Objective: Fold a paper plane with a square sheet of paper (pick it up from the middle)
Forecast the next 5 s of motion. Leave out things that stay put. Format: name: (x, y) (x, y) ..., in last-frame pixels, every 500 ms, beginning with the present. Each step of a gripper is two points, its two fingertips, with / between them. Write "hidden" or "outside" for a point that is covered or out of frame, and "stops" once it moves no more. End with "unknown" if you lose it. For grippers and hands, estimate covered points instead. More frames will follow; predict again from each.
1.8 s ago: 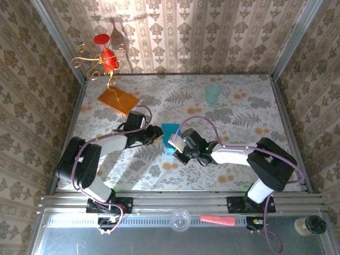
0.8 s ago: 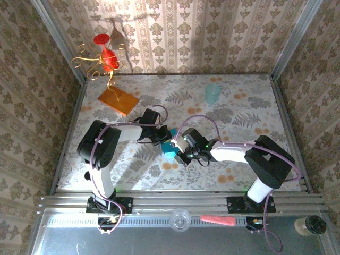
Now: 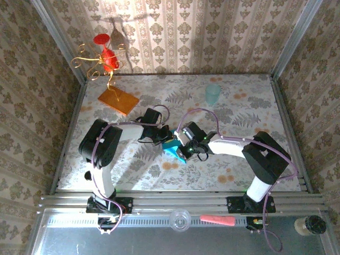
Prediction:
robot's left gripper: (173, 139)/(173, 139) (172, 138)/(173, 138) (169, 140)/(170, 139) (170, 141)/(170, 140) (170, 141)/(170, 140) (170, 140)/(170, 140) (170, 140)/(170, 140) (170, 140)/(171, 140) (169, 138)/(170, 137) (169, 142)/(170, 141) (172, 146)/(173, 146)

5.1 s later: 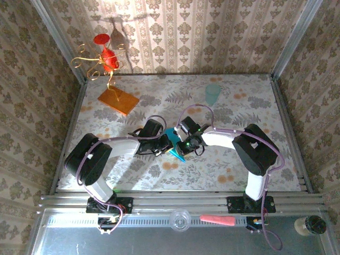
robot's right gripper: (180, 151)/(181, 150) (180, 151)/(181, 150) (179, 150)/(185, 148) (182, 143)/(187, 143) (180, 153)/(180, 153) (177, 152)/(177, 152) (177, 153)/(178, 153) (179, 154)/(179, 154) (182, 156)/(182, 156) (190, 161)/(191, 161) (184, 154)/(185, 154)

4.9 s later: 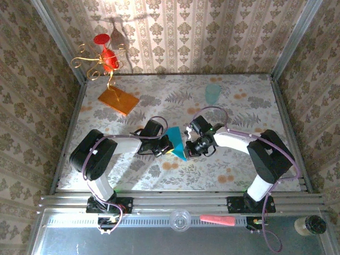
robot's left gripper: (172, 149)/(173, 149) (172, 148)/(172, 148) (178, 147)/(179, 146) (178, 149)/(179, 149) (174, 147)/(175, 146) (164, 142)/(165, 142) (158, 136)/(159, 135) (158, 139)/(162, 136) (163, 147)/(168, 142) (168, 140)/(171, 137) (170, 142)/(172, 140)
robot's right gripper: (186, 155)/(187, 155) (184, 156)/(184, 156) (184, 156)/(184, 156) (184, 156)/(184, 156) (185, 156)/(185, 156) (185, 156)/(185, 156) (178, 145)/(184, 145) (177, 145)/(181, 146) (178, 142)/(182, 143) (179, 143)/(182, 143) (180, 146)/(183, 146)

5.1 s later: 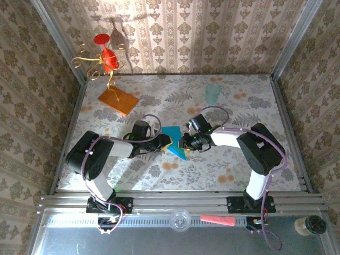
robot's left gripper: (170, 144)/(172, 141) (169, 145)/(172, 143) (168, 143)/(169, 142) (169, 143)/(171, 142) (167, 141)/(167, 140) (166, 140)/(166, 139) (166, 140)/(166, 140) (166, 140)/(167, 140) (166, 140)/(166, 140) (159, 137)/(162, 135) (155, 132)/(158, 130)
robot's right gripper: (180, 146)/(183, 146) (180, 146)/(183, 146) (180, 145)/(184, 146) (180, 145)/(184, 146) (182, 139)/(190, 138) (176, 150)/(184, 145) (176, 152)/(182, 146) (176, 151)/(181, 146) (176, 149)/(179, 146) stops

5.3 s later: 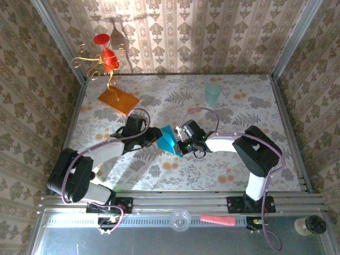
robot's left gripper: (158, 138)/(162, 134) (167, 140)/(169, 138) (172, 140)/(173, 140) (174, 140)/(175, 139) (175, 139)/(176, 138) (175, 139)/(176, 138) (175, 139)/(176, 138) (173, 137)/(174, 137) stops
robot's right gripper: (175, 149)/(177, 149) (176, 150)/(177, 150) (176, 149)/(177, 149) (177, 149)/(178, 149) (176, 149)/(179, 150) (181, 155)/(182, 155) stops

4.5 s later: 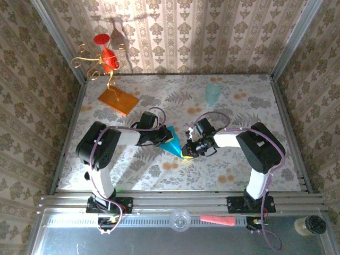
robot's right gripper: (182, 155)/(184, 155) (182, 155)/(184, 155) (183, 155)/(184, 156) (182, 155)/(184, 156) (185, 154)/(188, 154) (176, 147)/(177, 147) (174, 148)/(176, 148) (176, 148)/(177, 148) (176, 149)/(178, 149) (176, 150)/(178, 150) (178, 152)/(180, 152)

